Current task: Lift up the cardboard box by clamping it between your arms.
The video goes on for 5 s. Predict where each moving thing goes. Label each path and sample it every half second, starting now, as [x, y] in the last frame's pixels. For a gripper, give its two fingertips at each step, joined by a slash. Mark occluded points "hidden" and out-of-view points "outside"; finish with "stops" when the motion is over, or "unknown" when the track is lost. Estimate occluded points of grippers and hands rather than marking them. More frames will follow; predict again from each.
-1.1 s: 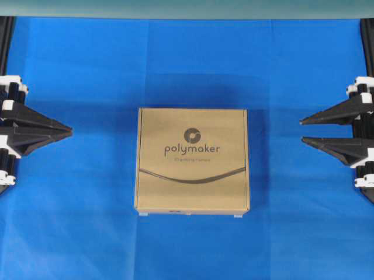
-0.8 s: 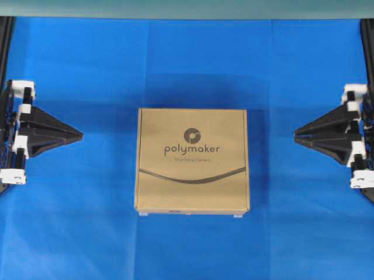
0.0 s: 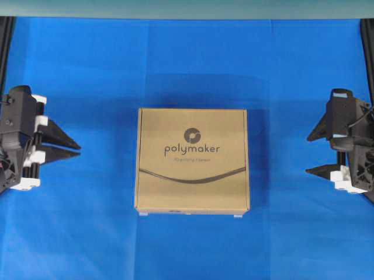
brown Polymaker cardboard box: [192, 161] [192, 161] [192, 161] [192, 161] [192, 161] [192, 161] [192, 152] [192, 142] [195, 133] [197, 132] [199, 139]
left gripper: [81, 148]/[81, 154] [87, 139]/[86, 172] [105, 142]/[105, 174] [117, 143]/[117, 174] [129, 143]/[128, 175] [141, 144]/[140, 175] [135, 129]/[133, 165] [128, 114]/[126, 154] [123, 101]/[121, 145] [126, 100]/[123, 144] [135, 110]/[132, 151]
right gripper: [307, 139]/[305, 171] [307, 141]/[306, 170] [288, 142]/[288, 173] [273, 143]/[274, 174] [259, 143]/[259, 174] [244, 144]/[245, 175] [251, 130]/[253, 165] [259, 116]/[261, 156] [268, 103]/[270, 147] [270, 101]/[272, 146] [265, 112]/[267, 153]

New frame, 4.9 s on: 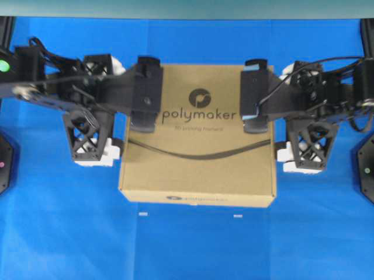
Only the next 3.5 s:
brown Polymaker cardboard box: [199, 137] [197, 148] [194, 155] [193, 159] stops
left gripper: [133, 106]/[130, 149] [140, 124]/[138, 160] [142, 135]/[140, 168] [142, 140]/[141, 172] [142, 142]/[141, 173] [126, 142]/[125, 173] [99, 139]/[99, 171] [86, 137]/[85, 169]
right gripper: [267, 107]/[269, 150] [259, 126]/[260, 162] [249, 136]/[250, 168] [245, 141]/[247, 172] [245, 142]/[246, 173] [260, 141]/[260, 171] [285, 139]/[284, 169] [300, 138]/[298, 166]

